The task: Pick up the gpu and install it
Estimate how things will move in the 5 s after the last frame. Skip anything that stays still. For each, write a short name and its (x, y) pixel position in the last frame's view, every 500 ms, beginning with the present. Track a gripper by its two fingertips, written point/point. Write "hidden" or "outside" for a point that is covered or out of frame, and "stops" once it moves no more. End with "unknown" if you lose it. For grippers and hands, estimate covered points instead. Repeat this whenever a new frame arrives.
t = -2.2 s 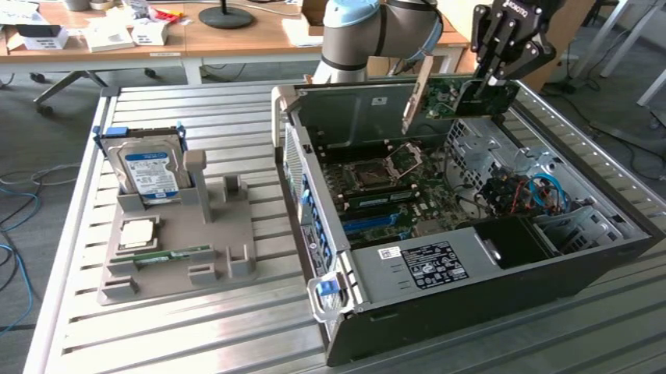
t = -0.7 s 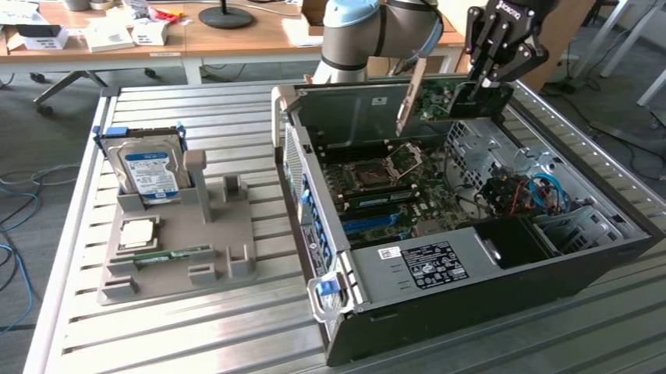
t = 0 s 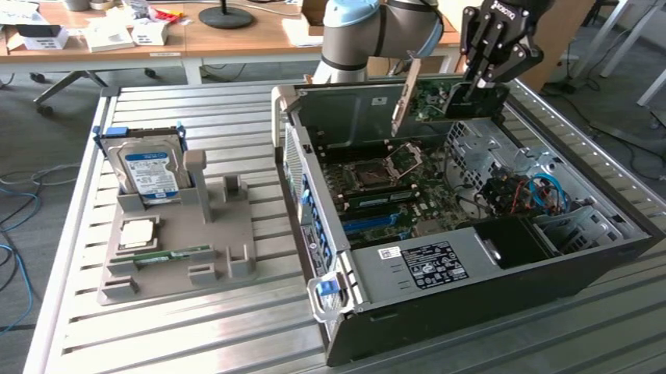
green graphics card: (450, 100) (445, 100) (440, 101) (436, 102) (434, 104) (432, 106) (430, 109) (429, 112) (427, 114) stops
gripper: (464, 92)/(470, 99) (460, 93)/(466, 99) (455, 93)/(461, 100) (450, 94)/(456, 101) (449, 95)/(454, 102) (447, 99)/(453, 105) (446, 102)/(451, 109) (444, 105)/(450, 112) (443, 108)/(448, 114) stops

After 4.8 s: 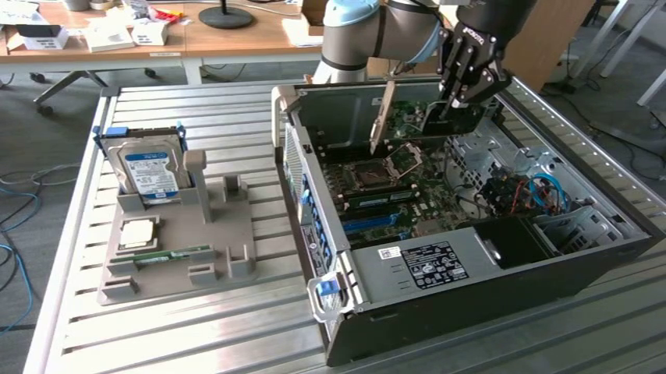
green graphics card: (426, 117) (424, 120) (424, 121) (424, 121) (422, 121) (420, 122) (419, 123) stops

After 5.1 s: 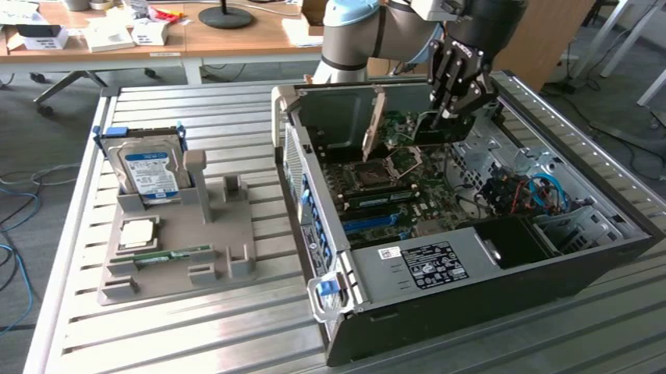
green graphics card: (416, 128) (416, 128) (415, 129) (414, 130) (414, 130) (413, 131) (412, 133) (410, 138) (409, 141) stops
gripper: (433, 120)/(438, 127) (432, 122)/(437, 129) (432, 122)/(437, 129) (431, 122)/(436, 129) (430, 122)/(435, 129) (429, 123)/(434, 130) (428, 126)/(433, 133) (426, 131)/(431, 138) (425, 134)/(429, 141) stops

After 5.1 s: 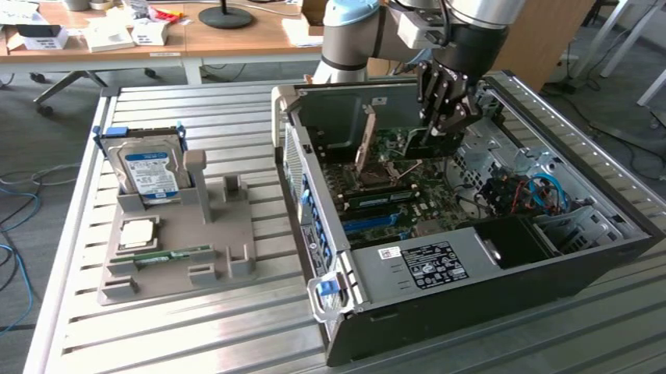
green graphics card: (408, 144) (408, 145) (408, 147) (408, 149) (407, 151) (406, 153) (406, 155) (405, 157) stops
gripper: (423, 137)/(428, 144) (423, 137)/(428, 145) (424, 139)/(428, 146) (424, 141)/(429, 148) (423, 144)/(428, 151) (423, 146)/(427, 153) (422, 148)/(427, 155) (421, 150)/(425, 157) stops

